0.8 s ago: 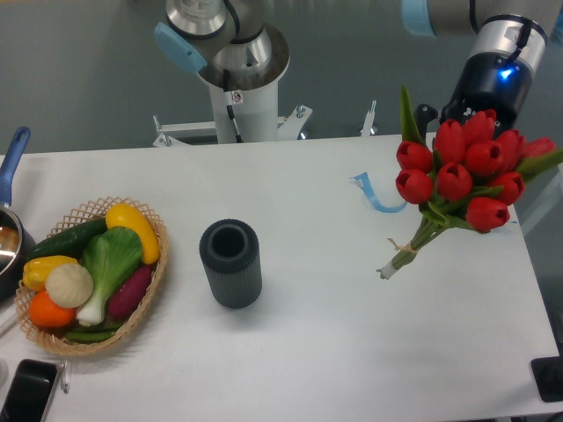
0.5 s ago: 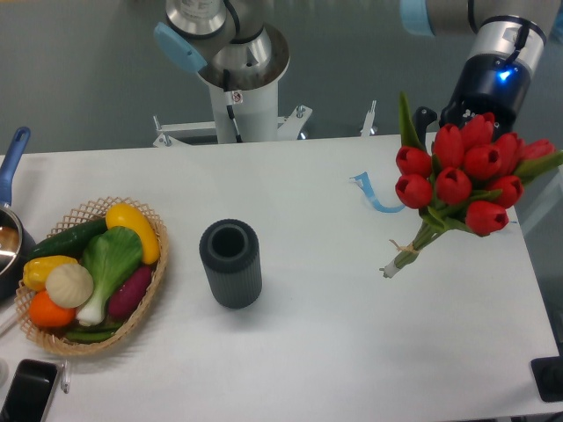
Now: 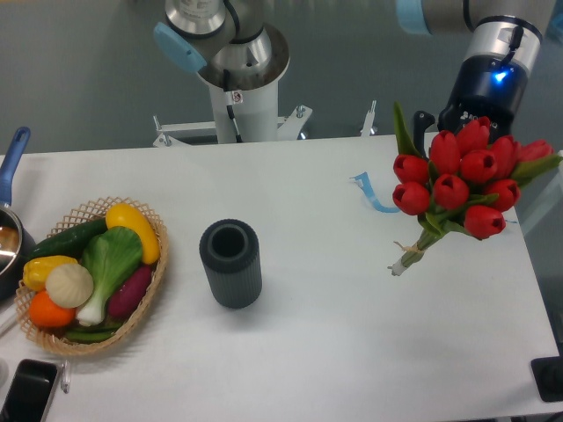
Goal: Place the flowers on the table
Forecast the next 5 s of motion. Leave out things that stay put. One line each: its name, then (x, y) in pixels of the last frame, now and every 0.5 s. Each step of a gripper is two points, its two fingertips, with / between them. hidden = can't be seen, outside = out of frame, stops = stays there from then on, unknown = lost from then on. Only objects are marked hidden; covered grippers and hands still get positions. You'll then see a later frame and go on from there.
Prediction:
red tulip bouquet: (458, 186) (452, 202) (412, 241) (371, 281) (348, 311) (341, 328) (338, 338) (340, 348) stops
gripper: (463, 217)/(423, 202) (461, 227)/(422, 216) (424, 257)/(392, 248) (394, 279)/(365, 271) (369, 307)/(345, 298) (362, 321)/(341, 311) (356, 333)/(335, 322) (365, 340)/(325, 320) (380, 332)/(332, 311) (454, 304)/(391, 293) (476, 228)/(410, 216)

